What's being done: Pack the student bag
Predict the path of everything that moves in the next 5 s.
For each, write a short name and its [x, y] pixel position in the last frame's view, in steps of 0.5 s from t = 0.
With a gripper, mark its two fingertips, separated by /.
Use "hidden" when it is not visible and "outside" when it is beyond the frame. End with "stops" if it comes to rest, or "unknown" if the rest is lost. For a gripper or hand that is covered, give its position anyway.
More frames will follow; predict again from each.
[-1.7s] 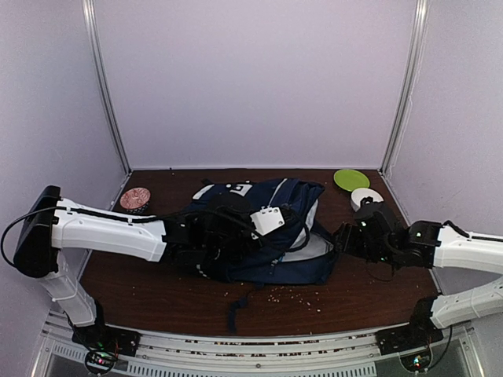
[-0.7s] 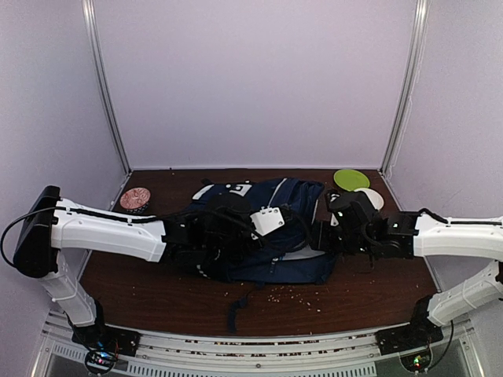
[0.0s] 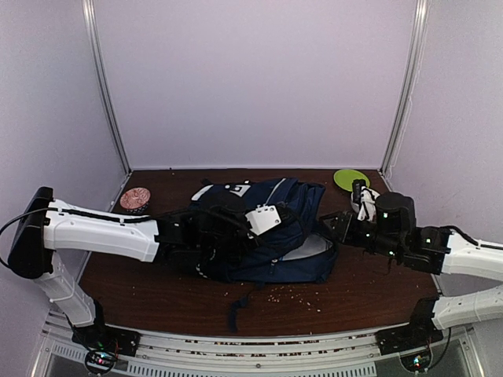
navy blue backpack: [255, 232] [252, 235] [251, 236] [251, 236] [252, 236] [254, 236] [256, 236] [255, 235] [250, 238] [244, 242] [241, 243]
robot's left gripper: [260, 213]/[262, 218] [264, 217]/[266, 222] [266, 223]/[268, 228] [266, 224]/[268, 229] [265, 224]/[268, 229] [266, 225]/[268, 230] [270, 232]/[273, 237] [261, 234]/[269, 251] [261, 250]/[275, 286] [278, 261]/[288, 290] [283, 274]/[283, 274]
robot's right gripper: [319, 221]/[329, 224] [277, 284]/[288, 281] [270, 276]/[282, 275] [273, 273]/[279, 273] [279, 273]/[281, 273] [305, 266]/[307, 266] [328, 250]/[330, 250] [327, 249]/[328, 248] [317, 259]/[318, 259] [296, 282]/[297, 282] [296, 283]/[296, 283]

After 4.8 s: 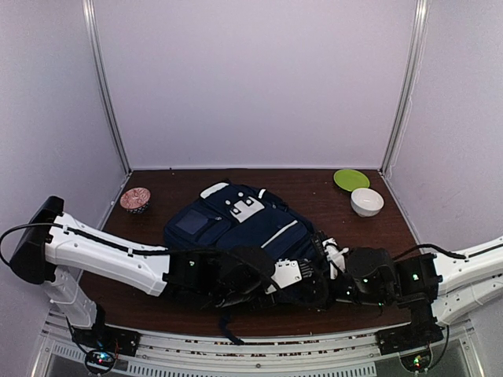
navy blue backpack: [241, 243] [241, 243] [240, 243] [239, 242] [239, 242] [241, 242] [238, 245] [234, 247] [231, 251] [228, 254] [227, 255]
robot's left gripper: [281, 268]/[286, 285] [273, 276]/[273, 276] [262, 277]/[262, 277] [271, 270]/[271, 270] [272, 272]/[272, 272] [272, 270]/[272, 270] [254, 275]/[254, 275] [221, 277]/[221, 277] [183, 263]/[207, 285] [214, 263]/[234, 293] [254, 272]/[269, 305]
robot's right gripper: [296, 283]/[296, 283] [308, 275]/[308, 274] [296, 283]/[302, 280] [279, 288]/[293, 283] [284, 278]/[285, 277] [304, 273]/[304, 273] [318, 262]/[318, 262] [305, 263]/[305, 263] [295, 274]/[295, 274] [278, 284]/[279, 284] [273, 293]/[273, 292]

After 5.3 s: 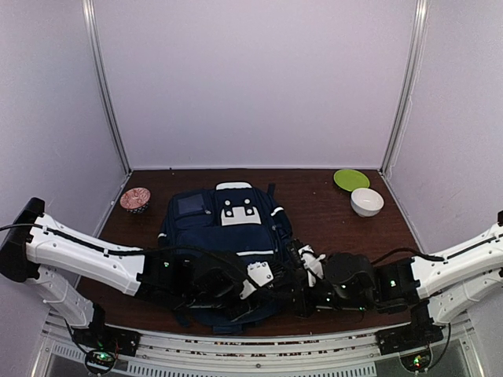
navy blue backpack: [227, 255] [226, 255] [222, 252] [222, 252] [222, 252] [222, 252] [221, 252] [220, 252] [217, 251] stops
robot's left gripper: [258, 282]/[267, 304] [255, 288]/[255, 288] [223, 290]/[223, 290] [224, 290]/[224, 290] [224, 289]/[224, 289] [223, 288]/[223, 288] [223, 287]/[223, 287] [221, 286]/[221, 286] [207, 290]/[207, 290] [202, 287]/[202, 287] [199, 286]/[199, 286]
robot's right gripper: [274, 293]/[274, 292] [285, 285]/[285, 285] [277, 285]/[285, 281] [243, 295]/[251, 289] [244, 298]/[254, 292] [241, 296]/[247, 293] [245, 296]/[246, 295] [265, 291]/[266, 291] [283, 282]/[290, 281] [273, 278]/[285, 275] [264, 275]/[274, 271]

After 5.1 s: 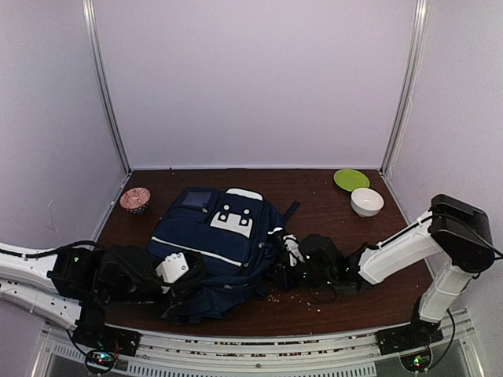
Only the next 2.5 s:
navy blue backpack: [214, 251] [215, 251] [219, 252] [223, 256] [224, 260] [225, 262]
robot's left gripper: [199, 286]/[199, 286] [199, 286]/[199, 286] [210, 285]/[210, 285] [229, 290]/[229, 290] [228, 264]/[246, 295] [161, 212]/[187, 218]
robot's right gripper: [265, 273]/[272, 271] [269, 272]/[270, 272] [270, 292]/[271, 292] [251, 313]/[252, 313] [261, 312]/[273, 295] [321, 233]/[348, 235]

